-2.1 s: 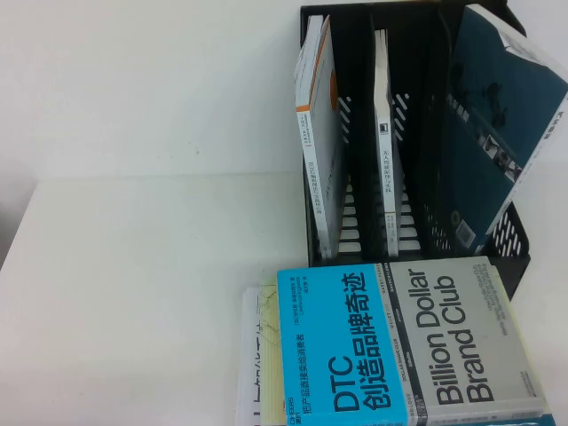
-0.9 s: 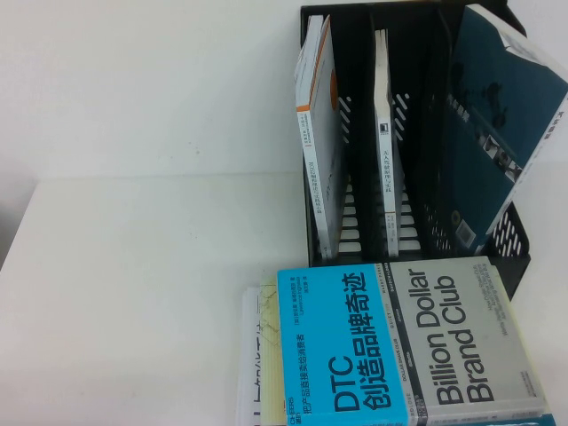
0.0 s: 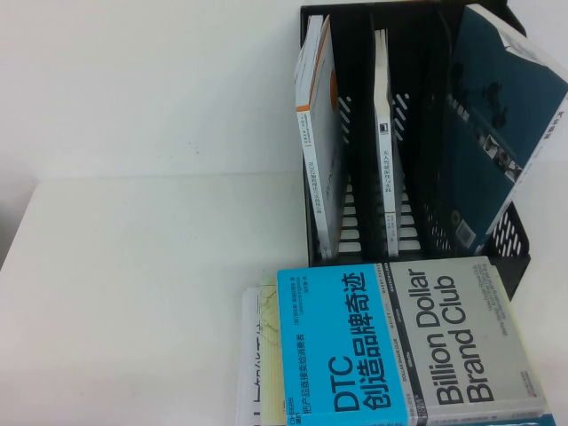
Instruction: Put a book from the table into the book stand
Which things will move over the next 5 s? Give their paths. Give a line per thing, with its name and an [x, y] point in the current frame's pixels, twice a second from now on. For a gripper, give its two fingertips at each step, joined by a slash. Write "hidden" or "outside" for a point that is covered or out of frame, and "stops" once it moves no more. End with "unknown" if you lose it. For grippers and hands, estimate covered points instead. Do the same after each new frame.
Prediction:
blue and grey DTC book: [406, 344] [406, 344] [406, 344] [406, 344] [406, 344] [406, 344] [406, 344] [397, 343] [390, 343] [381, 343] [365, 345]
robot's left gripper: outside outside outside outside outside [88, 343]/[88, 343] [184, 335]/[184, 335] [199, 328]/[199, 328] [202, 338]/[219, 316] [209, 337]/[225, 310] [213, 335]/[228, 307]
robot's right gripper: outside outside outside outside outside outside [544, 335]/[544, 335] [511, 338]/[511, 338] [506, 315]/[506, 315] [513, 323]/[513, 323] [489, 335]/[489, 335]

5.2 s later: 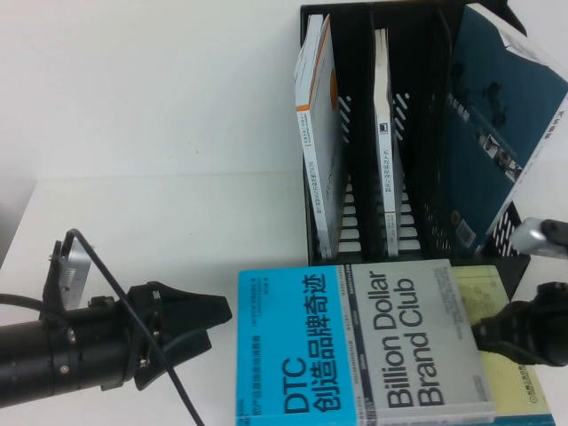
blue and grey DTC book: [359, 345] [337, 347] [336, 346] [326, 347] [310, 349] [283, 353] [281, 351] [276, 338] [251, 271] [226, 204] [253, 101]
robot's left gripper: [213, 335]/[228, 307] [186, 355]/[199, 327] [197, 364]/[208, 332] [237, 371]/[253, 329] [238, 376]/[255, 337] [237, 382]/[251, 355] [238, 381]/[248, 359] [237, 370]/[243, 361] [219, 358]/[227, 352] [189, 218]/[199, 210] [225, 79]/[238, 71]
robot's right gripper: [469, 339]/[469, 339] [450, 345]/[450, 345] [448, 344]/[449, 344] [446, 347]/[447, 347] [424, 342]/[425, 342] [393, 346]/[394, 346] [396, 344]/[396, 344] [499, 233]/[500, 233] [529, 132]/[530, 132] [392, 191]/[392, 191] [342, 163]/[343, 163]

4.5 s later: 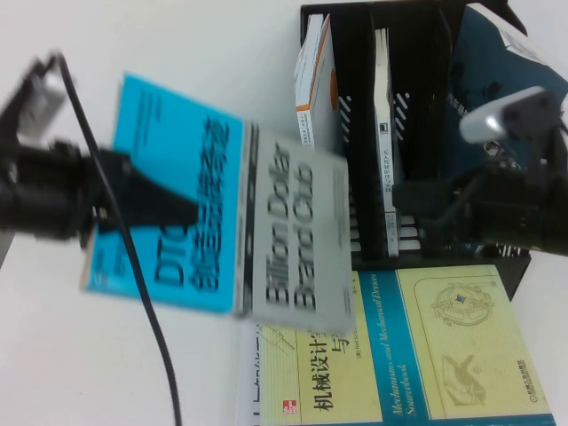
blue and grey DTC book: [226, 204] [253, 101] [255, 72] [276, 79] [297, 110] [308, 122] [310, 116] [329, 110] [319, 75] [311, 72] [314, 125]
robot's left gripper: [189, 218]/[199, 210] [225, 79]/[238, 71] [224, 26]/[238, 18] [232, 44]/[246, 35] [271, 101]/[287, 96] [297, 113]/[315, 111] [299, 99]/[316, 98] [330, 79]/[347, 77] [317, 37]/[335, 37] [300, 32]/[319, 33] [307, 121]/[324, 122]
robot's right gripper: [392, 191]/[392, 191] [342, 163]/[343, 163] [399, 132]/[400, 132] [468, 92]/[468, 92] [463, 92]/[463, 92] [449, 110]/[449, 110] [452, 156]/[452, 156] [421, 172]/[421, 172] [430, 182]/[430, 182] [475, 154]/[476, 154] [495, 144]/[495, 144]

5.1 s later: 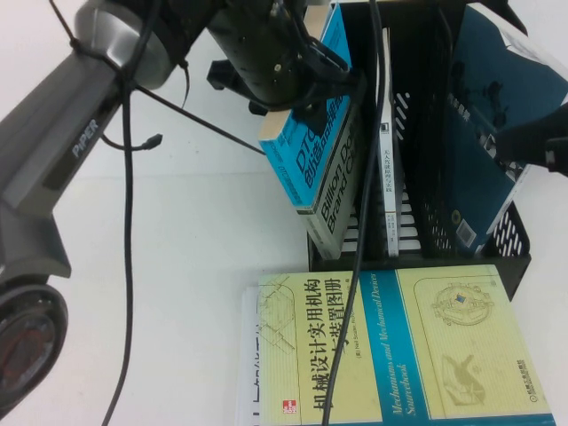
blue and grey DTC book: [315, 138] [322, 160] [332, 171] [329, 164] [327, 159] stops
robot's left gripper: [308, 125]/[325, 126] [320, 156]/[336, 157] [316, 112]/[356, 116] outside outside [15, 173]/[16, 173] [109, 228]/[109, 228] [177, 235]/[177, 235] [167, 305]/[167, 305] [11, 358]/[11, 358] outside
robot's right gripper: [494, 146]/[494, 146] [485, 168]/[485, 167] [505, 190]/[506, 189] outside [556, 330]/[556, 329] outside outside outside stops

